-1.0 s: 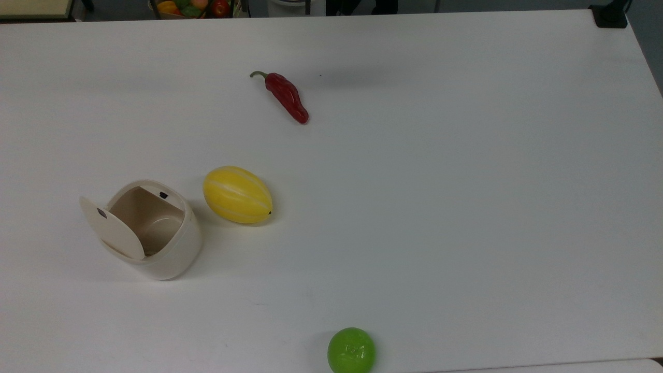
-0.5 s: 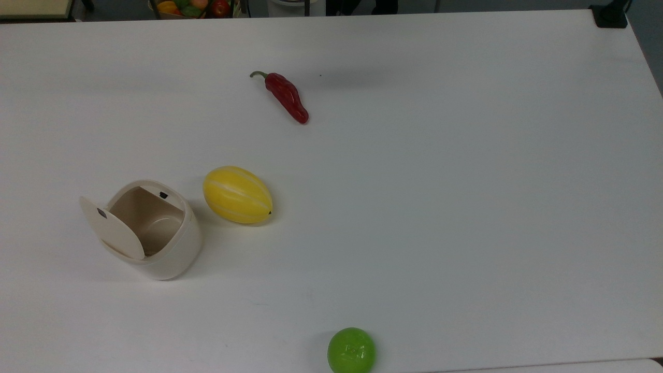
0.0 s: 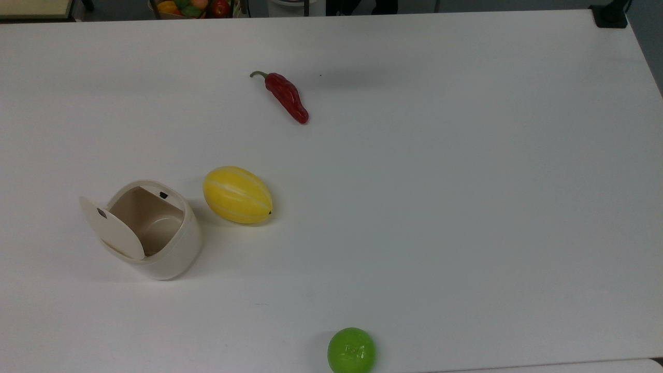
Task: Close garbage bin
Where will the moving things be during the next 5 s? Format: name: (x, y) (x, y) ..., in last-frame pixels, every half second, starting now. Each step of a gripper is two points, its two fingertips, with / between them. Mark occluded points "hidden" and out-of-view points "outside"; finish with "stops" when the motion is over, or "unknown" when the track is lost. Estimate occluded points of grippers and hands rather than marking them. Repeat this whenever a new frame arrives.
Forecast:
beige garbage bin lid: (113, 229) (113, 229) (113, 229) (113, 229) (113, 229) (113, 229) (113, 229) (113, 229) (117, 228) (126, 223) (134, 220)
gripper: (246, 12)/(301, 13) (264, 18)/(285, 19) (273, 22)/(273, 22) (217, 62)/(218, 62) (169, 114)/(170, 114) (107, 155)/(108, 156) (61, 183)/(62, 183) (71, 207)/(72, 207) (92, 212)/(93, 212) (111, 205)/(111, 205) (135, 201)/(136, 202)

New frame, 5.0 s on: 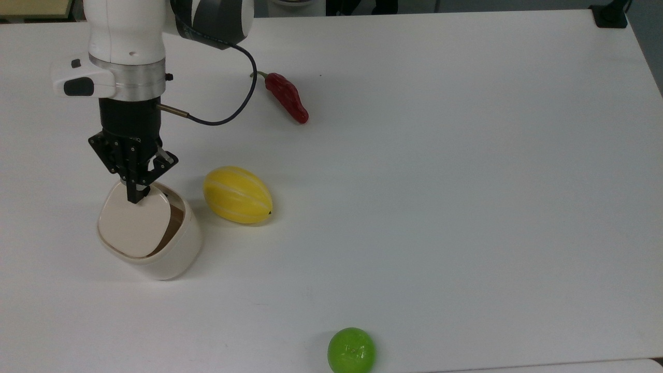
gripper: (135, 202)/(136, 202) (150, 198)/(150, 198) (153, 200)/(154, 200) (156, 201)/(156, 201) (157, 202)/(157, 202) (157, 202)/(157, 202) (157, 202)/(157, 202) (171, 186)/(172, 186) (229, 109)/(230, 109) (268, 60)/(269, 60) (247, 19)/(268, 20)

